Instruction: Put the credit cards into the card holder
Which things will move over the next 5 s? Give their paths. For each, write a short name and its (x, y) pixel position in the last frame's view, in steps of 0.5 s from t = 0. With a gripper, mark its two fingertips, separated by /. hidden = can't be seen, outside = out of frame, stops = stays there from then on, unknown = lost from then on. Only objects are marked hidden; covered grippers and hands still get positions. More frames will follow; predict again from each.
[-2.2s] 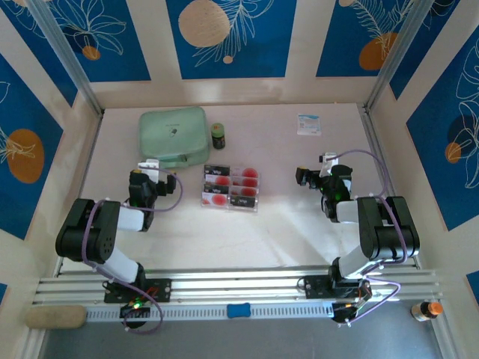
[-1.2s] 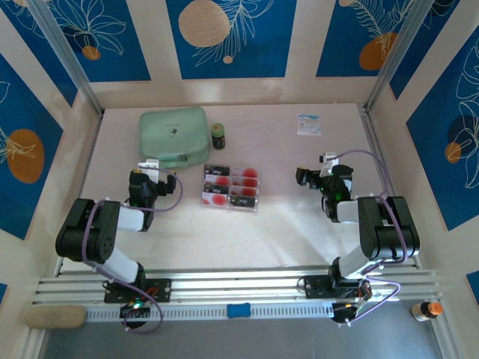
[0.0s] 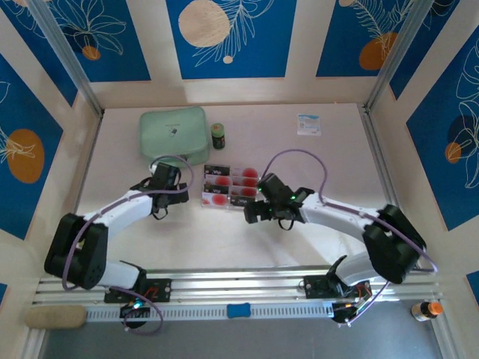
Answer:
clear card rack with red and black cards: (231, 188) (231, 188) (245, 181) (259, 174) stops
olive green card holder: hidden (94, 230) (94, 230) (94, 230) (94, 230) (94, 230) (94, 230) (94, 230) (95, 230) (121, 222) (144, 214)
robot's left gripper: (154, 196)/(180, 192) (166, 193)/(191, 191) (183, 182)/(208, 183) (199, 172)/(223, 174) (189, 164)/(215, 164) (119, 192)/(143, 177) (82, 227)/(100, 205) (93, 232)/(109, 210) (96, 232)/(110, 208) (119, 223)/(133, 200) (144, 207)/(161, 187)
robot's right gripper: (252, 213)/(276, 207) (257, 207)/(282, 201) (272, 195)/(297, 195) (280, 191)/(305, 193) (284, 178)/(311, 182) (267, 185)/(295, 186) (250, 193)/(277, 192) (257, 194)/(284, 194) (266, 188)/(292, 191) stops

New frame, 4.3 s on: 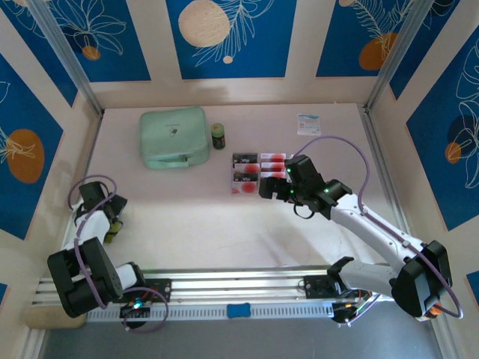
olive green card holder: (106, 228) (142, 214) (146, 214) (150, 214) (153, 215) (179, 215) (188, 216) (189, 216) (188, 216) (190, 214) (210, 189)
robot's left gripper: (105, 229)/(118, 205) (141, 215)/(157, 194) (130, 210)/(147, 189) (127, 213)/(144, 194) (141, 212)/(159, 194) (168, 212)/(185, 195) (172, 208)/(191, 191) (160, 194)/(182, 180) (159, 194)/(181, 182) (159, 196)/(181, 183) (177, 172)/(195, 163)
robot's right gripper: (265, 188)/(291, 191) (264, 188)/(289, 191) (262, 191)/(287, 194) (264, 193)/(289, 196) (262, 193)/(286, 196) (252, 196)/(275, 199) (221, 214)/(234, 215) (200, 233)/(208, 235) (193, 228)/(201, 230) (197, 225)/(197, 225) (220, 185)/(220, 185)

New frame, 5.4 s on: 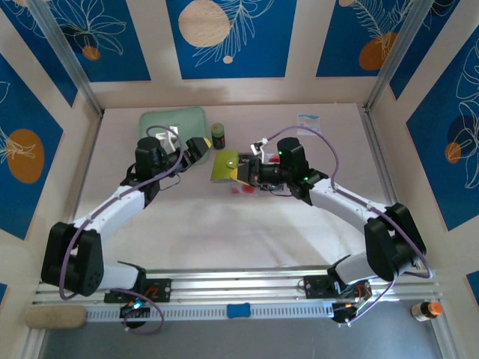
olive green card holder: (225, 165) (222, 163) (220, 161) (218, 161) (218, 163) (219, 167) (221, 172) (220, 160) (219, 147) stops
robot's left gripper: (198, 155)/(210, 144) (212, 154)/(219, 144) (216, 152)/(220, 146) (218, 149)/(219, 148) (216, 150)/(217, 149) (214, 156)/(215, 155) (215, 158)/(216, 157) (215, 147)/(216, 146) (210, 136)/(209, 134) stops
robot's right gripper: (232, 175)/(232, 175) (229, 171)/(229, 171) (228, 170)/(228, 170) (233, 170)/(237, 174) (223, 157)/(238, 160) (222, 168)/(234, 167) (242, 182)/(242, 182) (254, 182)/(267, 185) (243, 159)/(250, 166) (235, 152)/(239, 159) (231, 153)/(234, 159)

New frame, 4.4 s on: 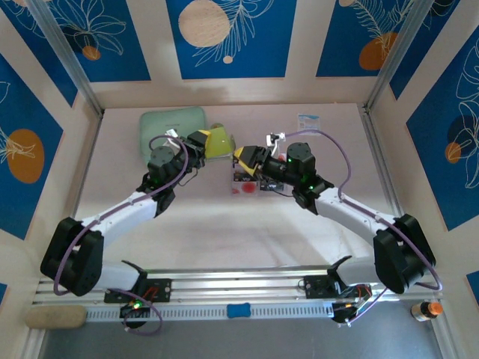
olive green card holder: (217, 143) (218, 144) (219, 145) (223, 155) (231, 181) (236, 194) (240, 202) (239, 206) (237, 205) (235, 203) (232, 200)
robot's left gripper: (209, 135)/(208, 133) (210, 135)/(209, 133) (212, 136)/(211, 134) (215, 153)/(215, 137) (199, 143)/(218, 133) (207, 172)/(232, 172) (197, 188)/(222, 193) (196, 184)/(222, 191) (199, 193)/(225, 195) (200, 201)/(225, 204) (202, 195)/(227, 200)
robot's right gripper: (236, 153)/(241, 160) (232, 153)/(235, 159) (229, 152)/(231, 157) (233, 155)/(233, 155) (242, 186)/(242, 186) (244, 194)/(244, 194) (254, 204)/(254, 204) (247, 210)/(247, 210) (243, 207)/(243, 207) (249, 206)/(249, 206) (248, 199)/(248, 199)

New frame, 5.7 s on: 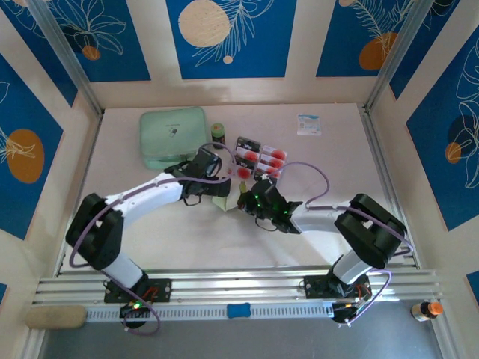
olive green card holder: (228, 196) (219, 206) (217, 209) stops
robot's left gripper: (197, 182)/(223, 186) (193, 199)/(218, 199) (210, 189)/(231, 180) (210, 205)/(228, 194) (205, 210)/(226, 204) (204, 208)/(225, 205) (203, 207)/(225, 204) (201, 206)/(223, 203) (200, 208)/(222, 205) stops
robot's right gripper: (241, 199)/(241, 199) (232, 209)/(233, 209) (233, 211)/(233, 211) (235, 214)/(235, 214) (236, 216)/(236, 216) (245, 209)/(249, 212) (244, 200)/(244, 200) (238, 206)/(238, 206) (245, 207)/(245, 207) (241, 207)/(241, 207) (230, 202)/(232, 203)

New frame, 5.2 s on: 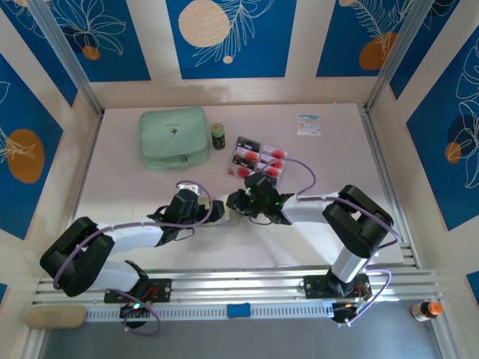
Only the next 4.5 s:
olive green card holder: (217, 212) (217, 212) (219, 211) (218, 210) (217, 211) (216, 212) (225, 212) stops
robot's left gripper: (198, 209)/(220, 206) (196, 209)/(218, 206) (186, 200)/(207, 194) (173, 200)/(194, 191) (174, 201)/(195, 192) (174, 202)/(196, 194) (178, 202)/(199, 195) (177, 211)/(199, 205) (177, 202)/(200, 196) (181, 196)/(203, 189)
robot's right gripper: (228, 202)/(231, 204) (224, 201)/(228, 203) (212, 191)/(222, 197) (198, 189)/(207, 195) (195, 195)/(204, 202) (197, 196)/(206, 203) (206, 195)/(215, 202) (210, 186)/(219, 192) (231, 199)/(231, 199) (226, 200)/(226, 200)

